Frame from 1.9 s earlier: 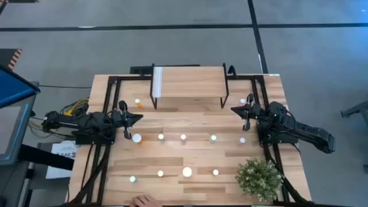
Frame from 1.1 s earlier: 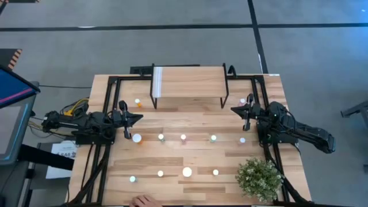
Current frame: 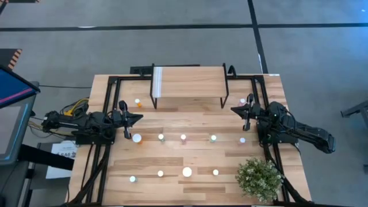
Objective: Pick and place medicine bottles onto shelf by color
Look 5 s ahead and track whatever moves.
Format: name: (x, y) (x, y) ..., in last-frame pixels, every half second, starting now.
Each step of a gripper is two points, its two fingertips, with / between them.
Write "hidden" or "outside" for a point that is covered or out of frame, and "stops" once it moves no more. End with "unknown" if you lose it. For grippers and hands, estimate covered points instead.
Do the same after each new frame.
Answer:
robot's right gripper: (230, 110)/(230, 109) (230, 110)/(230, 109) (230, 109)/(230, 109) (235, 103)/(236, 102) (239, 98)/(241, 96) (237, 98)/(244, 94) (241, 99)/(248, 97) (239, 101)/(247, 99) (239, 101)/(246, 99) (239, 101)/(243, 100) (239, 97)/(243, 96)

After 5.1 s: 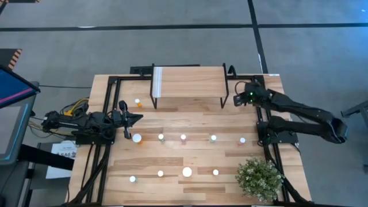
purple bottle with white cap: hidden (238, 80) (227, 74) hidden hidden hidden hidden hidden hidden hidden hidden
robot's right gripper: (239, 94)/(243, 93) (237, 80)/(241, 79) (226, 71)/(230, 69) (214, 71)/(218, 69) (216, 71)/(220, 69) (216, 71)/(220, 69) (216, 71)/(220, 68) (216, 71)/(220, 68) (214, 73)/(219, 70) (215, 72)/(221, 68) (221, 69)/(228, 64)

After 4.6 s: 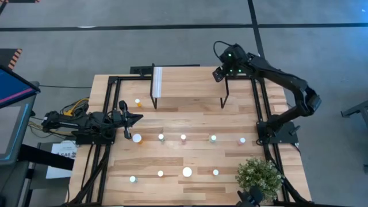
robot's left gripper: (144, 116)/(144, 116) (144, 116)/(144, 116) (144, 116)/(144, 116) (144, 116)/(144, 116) (144, 116)/(144, 116) (143, 115)/(143, 115) (141, 107)/(141, 108) (135, 102)/(139, 105) (133, 102)/(140, 106) (134, 98)/(142, 102) (136, 99)/(143, 103)
robot's right gripper: (215, 72)/(222, 67) (223, 73)/(230, 68) (223, 106)/(227, 99) (221, 127)/(223, 118) (218, 140)/(219, 130) stops

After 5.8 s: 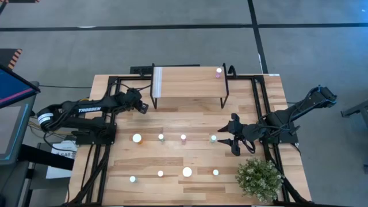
robot's left gripper: (138, 100)/(141, 102) (136, 89)/(139, 91) (147, 72)/(150, 74) (164, 69)/(166, 71) (163, 69)/(166, 72) (164, 70)/(167, 72) (163, 70)/(167, 74) (161, 70)/(166, 74) (156, 66)/(162, 71) (155, 68)/(161, 74) (156, 86)/(159, 95)

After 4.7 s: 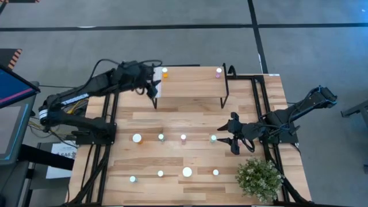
green bottle with white cap: (213, 139) (213, 139) (213, 139) (213, 139) (213, 139) (213, 139) (213, 139) (213, 139) (213, 139) (212, 137) (212, 123)
robot's left gripper: (155, 73)/(160, 81) (157, 94)/(159, 102) (158, 109)/(159, 116) (158, 112)/(159, 118) (158, 112)/(159, 118) (159, 116)/(159, 123) stops
robot's right gripper: (217, 140)/(217, 130) (216, 140)/(216, 129) (215, 140)/(216, 129) (214, 140)/(214, 129) (212, 140)/(213, 130) (211, 143)/(211, 133) (212, 143)/(213, 133) (213, 143)/(214, 134) (213, 141)/(213, 136) (211, 141)/(212, 136) (209, 127)/(210, 122)

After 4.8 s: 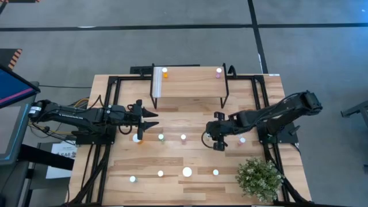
green bottle with white cap: (209, 136) (216, 105) (220, 86) (219, 83) stops
robot's right gripper: (209, 136)/(209, 131) (214, 102)/(216, 97) (220, 85)/(222, 81) (217, 84)/(219, 80) (218, 85)/(222, 79) (224, 91)/(227, 84) (233, 125)/(234, 117) (243, 139)/(246, 131) (243, 142)/(247, 135) (241, 143)/(245, 136) (240, 141)/(244, 134)

